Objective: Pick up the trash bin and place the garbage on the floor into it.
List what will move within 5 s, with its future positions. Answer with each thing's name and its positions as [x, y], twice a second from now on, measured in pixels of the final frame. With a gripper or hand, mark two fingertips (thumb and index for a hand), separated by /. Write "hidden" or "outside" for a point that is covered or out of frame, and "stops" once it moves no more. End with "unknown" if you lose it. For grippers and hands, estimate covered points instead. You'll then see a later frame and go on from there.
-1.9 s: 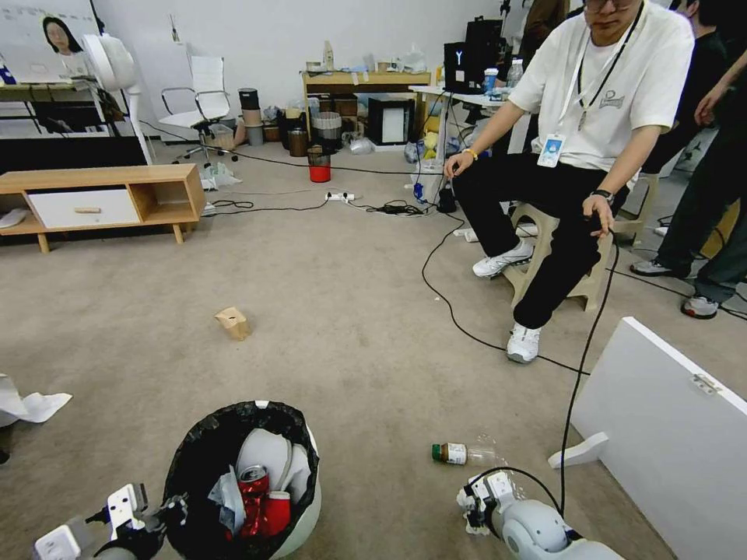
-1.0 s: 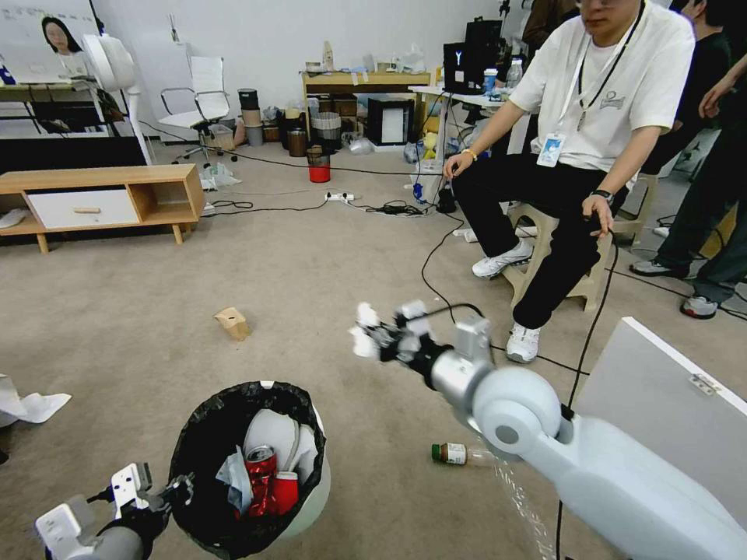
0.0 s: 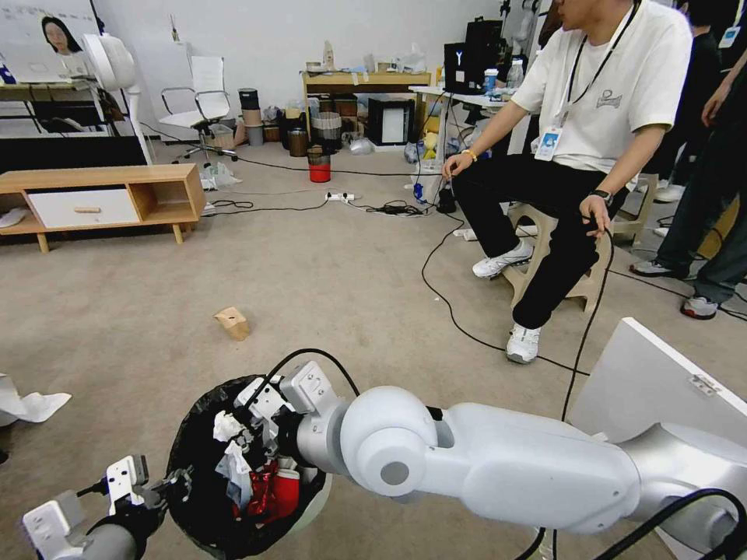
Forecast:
trash bin with black liner: [250, 469] [251, 469] [251, 469] [252, 469] [251, 469] [247, 472] [235, 477] [228, 481] stops
crumpled white tissue: [231, 441] [246, 446] [260, 450] [272, 462] [269, 496] [264, 497] [254, 506] [248, 513] stops
clear bottle with green cap: hidden hidden hidden hidden hidden [465, 454] [465, 454] [465, 454] [465, 457] [467, 466] [469, 475]
robot's left gripper: [193, 464]/[194, 463] [195, 465]/[196, 464] [196, 467]/[197, 466] [195, 468]/[196, 468] [196, 469]/[197, 468] [190, 473]/[191, 472] [175, 482]/[176, 481] [168, 492]/[169, 491] [171, 492]/[172, 491] stops
robot's right gripper: [235, 435]/[234, 436] [259, 438]/[259, 439] [283, 432]/[275, 439] [295, 412]/[262, 443] [296, 405]/[249, 448] [333, 306]/[281, 330] [464, 183]/[415, 182] [634, 194]/[569, 194] [633, 265]/[562, 269] [619, 299]/[550, 303] [617, 300]/[548, 304]

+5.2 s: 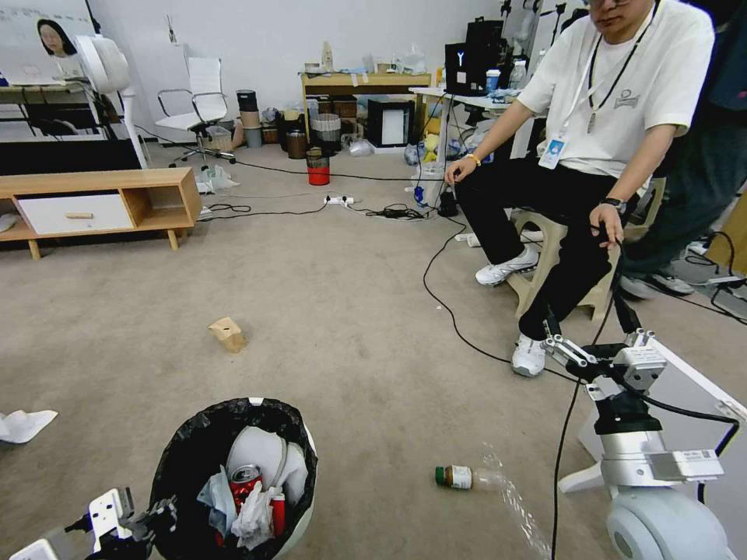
clear bottle with green cap: [469, 478] [473, 493] [475, 498] [475, 498] [475, 498] [475, 498] [475, 498] [475, 498] [475, 497] [472, 493] [467, 488]
robot's right gripper: [617, 299]/[548, 304] [618, 299]/[548, 304] [610, 292]/[540, 305] [526, 343]/[479, 372] [530, 420]/[497, 456] [529, 461]/[507, 502] [510, 484]/[495, 528] [494, 458]/[477, 497] [488, 467]/[471, 505] [486, 469]/[471, 503] [478, 478]/[466, 504]

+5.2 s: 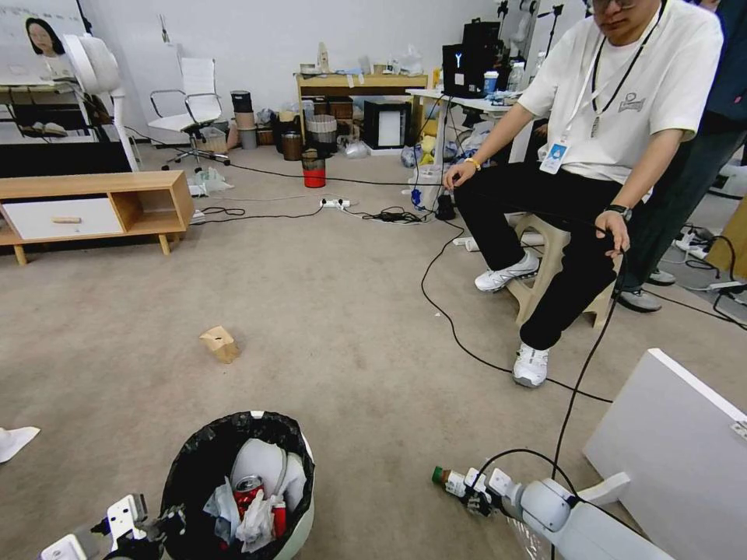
trash bin with black liner: [238, 491] [240, 490] [244, 484] [250, 479] stops
crumpled white tissue: [257, 522] [258, 519] [262, 514] [267, 510] [271, 508] [272, 505] [273, 501] [272, 499] [273, 498] [271, 512] [266, 517]
clear bottle with green cap: [465, 487] [462, 475] [437, 393] [377, 319] [297, 343] [260, 389] [256, 423] [253, 436] [259, 439] [256, 493] [258, 495]
robot's left gripper: [183, 503]/[185, 503] [185, 502]/[187, 501] [189, 494]/[190, 493] [194, 485]/[195, 484] [198, 482]/[199, 481] [197, 477]/[198, 477] [198, 474]/[199, 474] [199, 472]/[200, 471] [200, 472]/[202, 471] [200, 472]/[201, 471] [194, 476]/[195, 476]
robot's right gripper: [474, 481]/[465, 501] [474, 487]/[468, 497] [443, 391]/[434, 399] [374, 294]/[361, 304] [297, 358]/[283, 372] [266, 404]/[253, 422] [270, 429]/[258, 445] [267, 440]/[256, 456] [278, 435]/[256, 465] [286, 424]/[247, 477] [306, 327]/[257, 366]

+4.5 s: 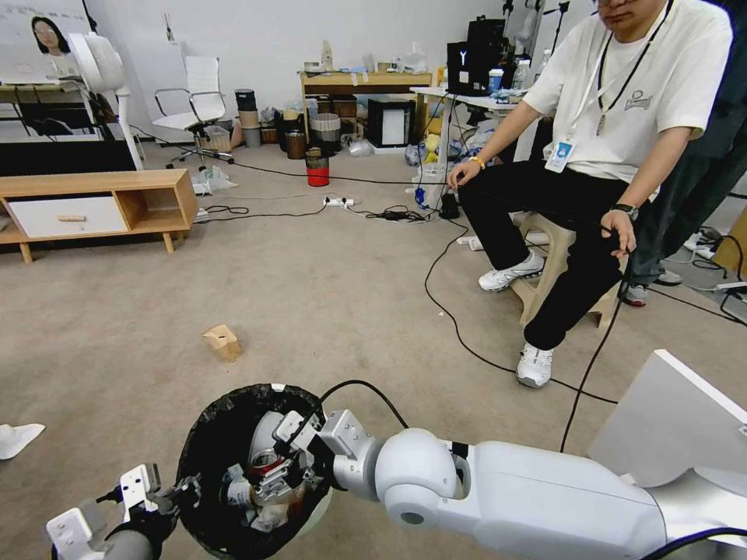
trash bin with black liner: [256, 473] [251, 475] [238, 479] [231, 484] [233, 484] [237, 483] [237, 482] [235, 484] [233, 487] stops
crumpled white tissue: [271, 512] [266, 517] [253, 528] [247, 535] [249, 537] [252, 535] [253, 535] [251, 538] [248, 541] stops
clear bottle with green cap: [256, 493] [258, 495] [247, 503] [241, 510] [243, 511] [246, 510] [247, 509] [246, 512] [243, 515] stops
small brown paper bag: [223, 343] [223, 343] [223, 343] [223, 343] [223, 343] [223, 343] [223, 343] [243, 338] [267, 333] [284, 330] [301, 328]
human hand on the left: [462, 184]/[452, 189] [462, 184]/[452, 189] [462, 184]/[452, 189] [462, 186]/[451, 190] [460, 188]/[450, 192] [458, 190]/[448, 194] [457, 191]/[446, 196] [481, 192]/[470, 197] [510, 193]/[500, 198] [534, 195]/[523, 200] [558, 198]/[546, 201]
human hand on the right: [605, 236]/[622, 253] [605, 236]/[622, 253] [605, 236]/[623, 253] [604, 236]/[622, 253] [601, 236]/[617, 255] [599, 237]/[613, 257] [599, 238]/[614, 259] [630, 243]/[645, 266] [662, 248]/[676, 273] outside outside
robot's left gripper: [200, 472]/[201, 471] [194, 476]/[195, 476] [176, 488]/[177, 488] [169, 493]/[171, 492] [174, 492]/[175, 491] [177, 491]/[179, 491] [177, 490]/[178, 489] [175, 494]/[176, 493] [169, 498]/[171, 498] stops
robot's right gripper: [286, 424]/[247, 477] [306, 327]/[257, 366] [453, 161]/[403, 161] [682, 166]/[611, 158] [670, 264]/[587, 265] [617, 305]/[543, 307] [605, 315]/[532, 318] [605, 317]/[533, 320] [600, 319]/[529, 321] [596, 320]/[527, 324] [593, 319]/[525, 322]

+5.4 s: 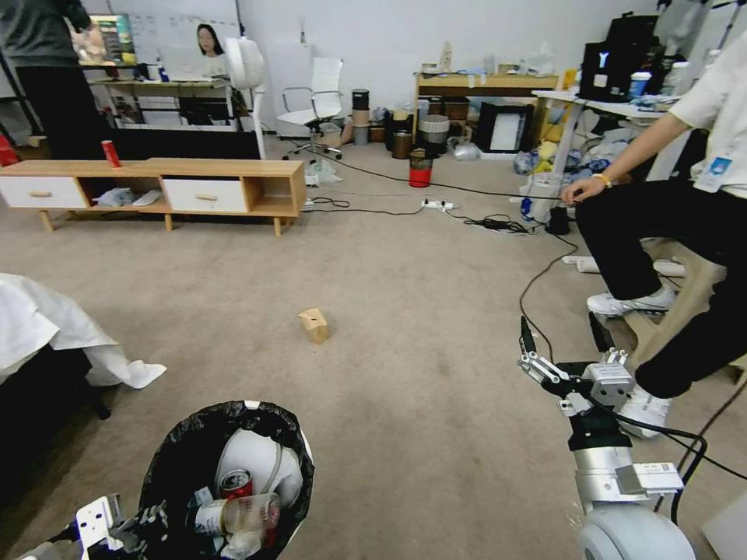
small brown paper bag: [314, 326] [352, 323] [360, 327] [361, 332] [361, 359] [361, 391] [361, 414] [361, 435] [361, 455] [378, 455] [389, 456]
human hand on the left: [577, 200]/[565, 203] [641, 210]/[629, 214] [660, 217]/[648, 220] [668, 222]/[656, 225] outside outside outside outside outside outside outside

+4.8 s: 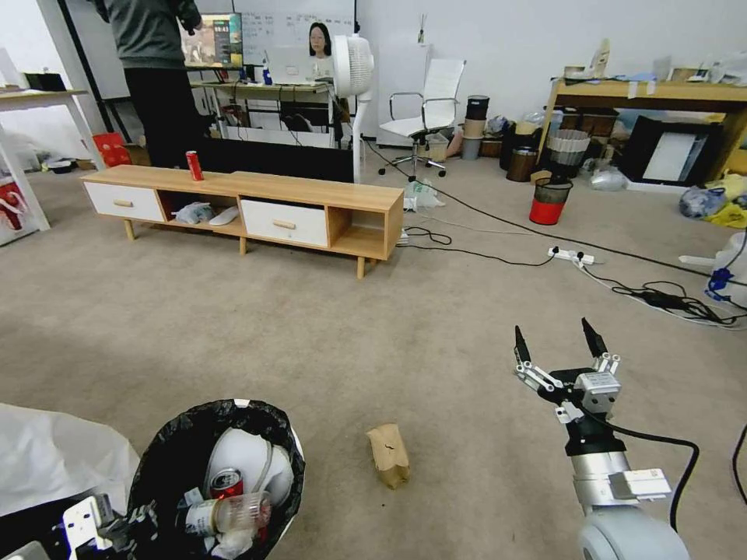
robot's right gripper: [585, 325]/[519, 332] [585, 327]/[519, 334] [583, 329]/[517, 335] [578, 331]/[514, 338] [545, 370]/[493, 371] [485, 427]/[440, 426] [464, 448]/[422, 448] [422, 446]/[383, 449] [414, 455]/[377, 459] [414, 463]/[379, 469] [390, 466]/[375, 470]

